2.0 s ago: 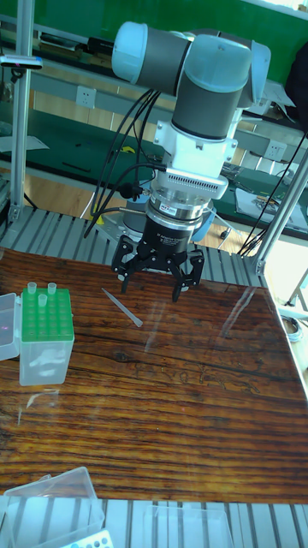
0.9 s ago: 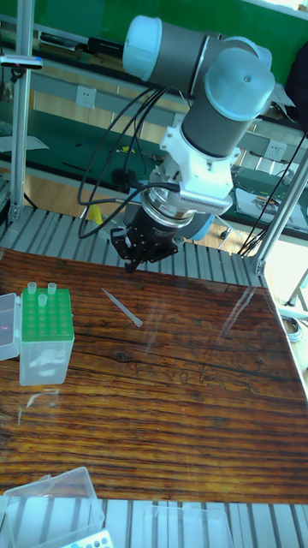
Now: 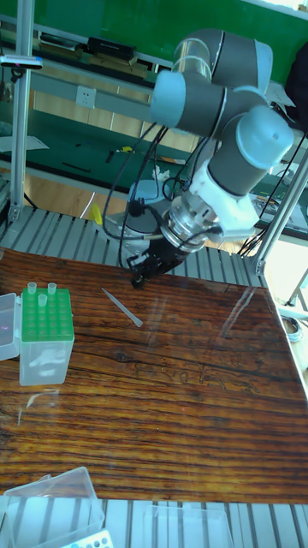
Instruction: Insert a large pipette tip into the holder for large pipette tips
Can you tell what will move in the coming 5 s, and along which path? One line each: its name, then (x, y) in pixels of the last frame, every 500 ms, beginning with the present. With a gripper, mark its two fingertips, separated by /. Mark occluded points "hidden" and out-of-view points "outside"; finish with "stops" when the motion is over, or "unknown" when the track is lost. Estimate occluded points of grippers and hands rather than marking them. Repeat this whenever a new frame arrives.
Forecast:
black two-finger gripper: (135, 286)/(140, 287) (133, 291)/(136, 291) (133, 296)/(136, 295) (134, 301)/(137, 299) (137, 302)/(140, 301) (140, 301)/(143, 300) (142, 302)/(145, 301) (144, 303)/(147, 301) (146, 298)/(148, 297) (142, 294)/(144, 293) (139, 297)/(141, 295)

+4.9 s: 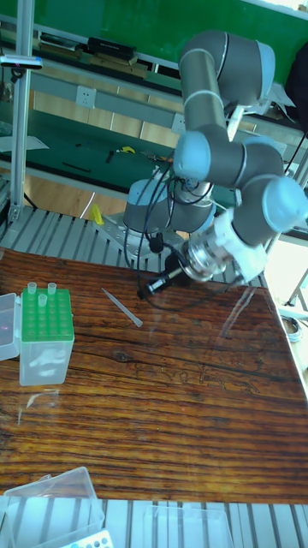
black two-finger gripper: (139, 295)/(141, 293) (137, 301)/(139, 299) (135, 303)/(136, 301) (133, 307)/(134, 304) (125, 315)/(127, 312) (120, 321)/(122, 318) (120, 319)/(122, 316) (131, 320)/(133, 317) (133, 322)/(135, 319) stops

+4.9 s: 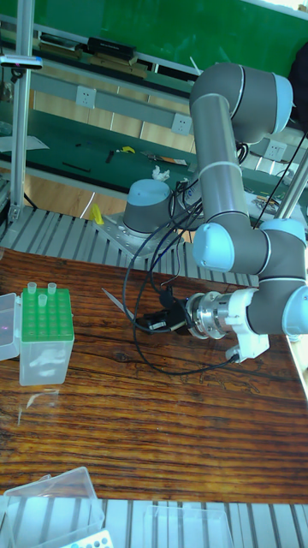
black two-finger gripper: (135, 324)/(137, 320) (136, 324)/(138, 320) (136, 323)/(138, 319) (133, 323)/(136, 319) (134, 324)/(137, 320) (136, 319)/(139, 315) (135, 314)/(137, 311) (133, 314)/(136, 310) (132, 320)/(135, 317) (132, 325)/(137, 320) (132, 326)/(140, 321)

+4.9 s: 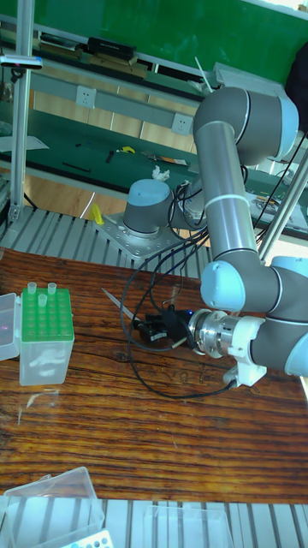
black two-finger gripper: (132, 326)/(139, 322) (131, 327)/(141, 320) (129, 327)/(141, 320) (128, 327)/(140, 319) (128, 326)/(140, 319) (129, 325)/(141, 318) (129, 323)/(140, 317) (127, 322)/(138, 315) (128, 322)/(138, 316) (130, 321)/(137, 317) (132, 321)/(136, 318)

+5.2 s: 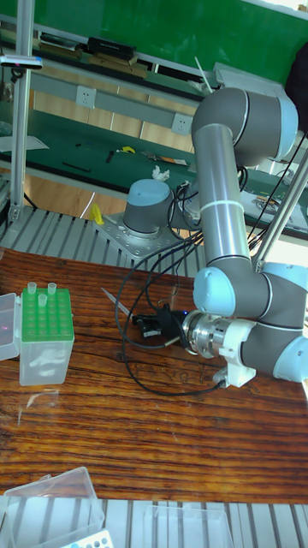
large translucent pipette tip: (121, 306) (127, 296) (134, 291) (150, 297) (157, 295) (159, 284) (161, 274) (159, 275) (158, 276) (162, 282) (171, 292)
black two-finger gripper: (132, 320)/(137, 317) (139, 309)/(142, 306) (145, 303)/(149, 300) (160, 305)/(164, 302) (167, 303)/(170, 300) (169, 295)/(172, 292) (171, 287)/(174, 284) (169, 287)/(172, 284) (167, 287)/(170, 284) (173, 291)/(176, 289) (184, 298)/(187, 296)

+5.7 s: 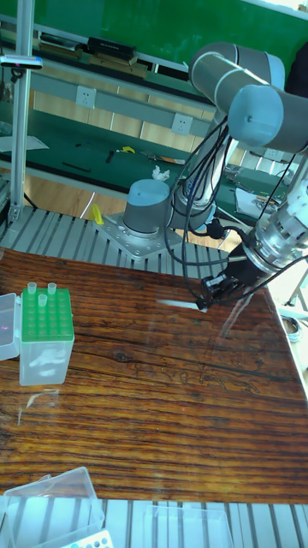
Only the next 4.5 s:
large translucent pipette tip: (183, 305) (193, 309) (203, 313) (211, 317) (208, 317) (202, 312) (200, 312) (205, 327) (233, 332) (254, 336)
black two-finger gripper: (199, 307)/(203, 306) (208, 310)/(212, 309) (216, 314)/(221, 313) (223, 317)/(228, 316) (220, 317)/(225, 316) (215, 312)/(220, 312) (213, 312)/(218, 313) (219, 326)/(226, 326) (248, 329)/(255, 329) (269, 331)/(276, 331)

